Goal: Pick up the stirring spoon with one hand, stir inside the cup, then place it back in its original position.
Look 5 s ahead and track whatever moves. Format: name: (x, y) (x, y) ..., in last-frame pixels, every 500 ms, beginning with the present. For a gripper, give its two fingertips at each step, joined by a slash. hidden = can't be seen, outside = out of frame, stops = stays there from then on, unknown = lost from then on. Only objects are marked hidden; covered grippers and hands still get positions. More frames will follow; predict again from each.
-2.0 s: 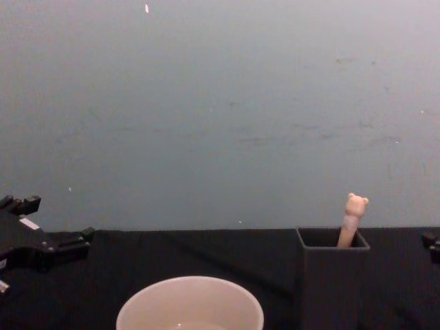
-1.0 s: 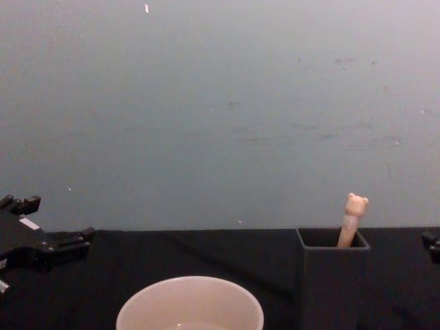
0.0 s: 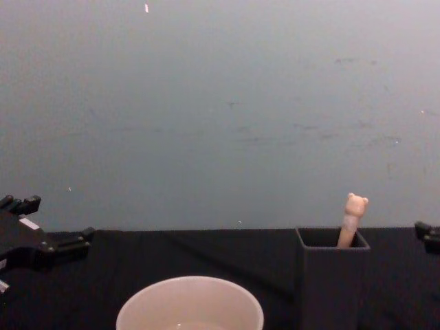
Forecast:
spoon with pink bear handle: (339, 262) (339, 262) (339, 262) (339, 262) (339, 262) (339, 262) (340, 261) (340, 255) (331, 218) (325, 149) (302, 120)
robot's right gripper: (423, 229)/outside (396, 193)/outside (358, 215)/(394, 195) (335, 221)/(369, 206) (329, 221)/(362, 206) (332, 219)/(360, 207) (341, 215)/(353, 210) (345, 214)/(352, 211) (335, 169)/(342, 166) (338, 90)/(344, 87) (311, 57)/(318, 54)

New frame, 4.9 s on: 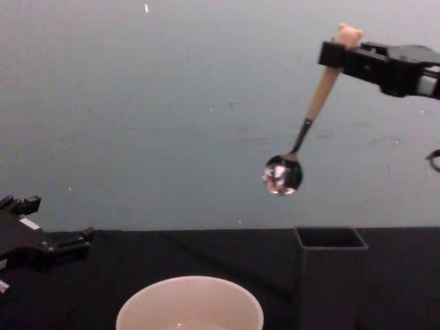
spoon with pink bear handle: (314, 111) (252, 158) (228, 197) (214, 235) (199, 272) (211, 269) (225, 273) (213, 274) (194, 275) (203, 270) (214, 274)
robot's right gripper: (327, 52)/(334, 49) (255, 93)/(263, 88) (212, 172)/(220, 164) (194, 217)/(202, 207) (189, 227)/(197, 216) (197, 222)/(204, 212) (221, 220)/(228, 209) (197, 241)/(204, 229) (168, 235)/(177, 223) (192, 223)/(200, 213) (211, 221)/(219, 211)

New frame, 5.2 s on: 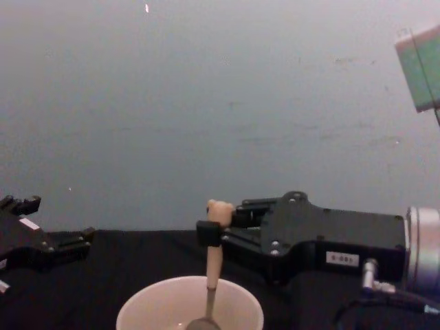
spoon with pink bear handle: (213, 280) (203, 272) (193, 263) (220, 269) (208, 285) (180, 281) (192, 267) (212, 253) (233, 200) (286, 135) (342, 134)
robot's right gripper: (204, 227)/(212, 216) (172, 230)/(181, 219) (181, 216)/(190, 207) (209, 220)/(217, 210) (200, 230)/(208, 219) (170, 228)/(179, 217) (180, 216)/(189, 207) (201, 213)/(210, 204) (223, 147)/(232, 139) (288, 62)/(295, 56) (355, 74)/(360, 68)

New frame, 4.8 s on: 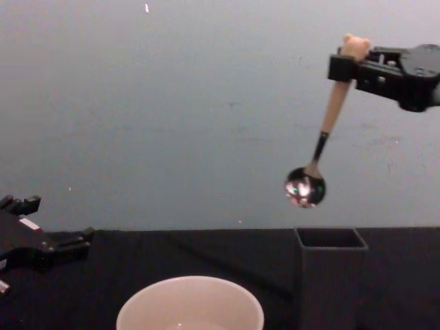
spoon with pink bear handle: (329, 122) (361, 152) (340, 190) (329, 241) (326, 258) (325, 263) (329, 261) (332, 261) (338, 261) stops
robot's right gripper: (330, 63)/(336, 57) (366, 93)/(370, 86) (340, 137)/(345, 129) (322, 190)/(327, 182) (316, 212)/(322, 204) (315, 212)/(322, 201) (307, 221)/(326, 192) (306, 226)/(330, 189) (315, 146)/(348, 121) (356, 113)/(406, 104) (369, 172)/(426, 172)

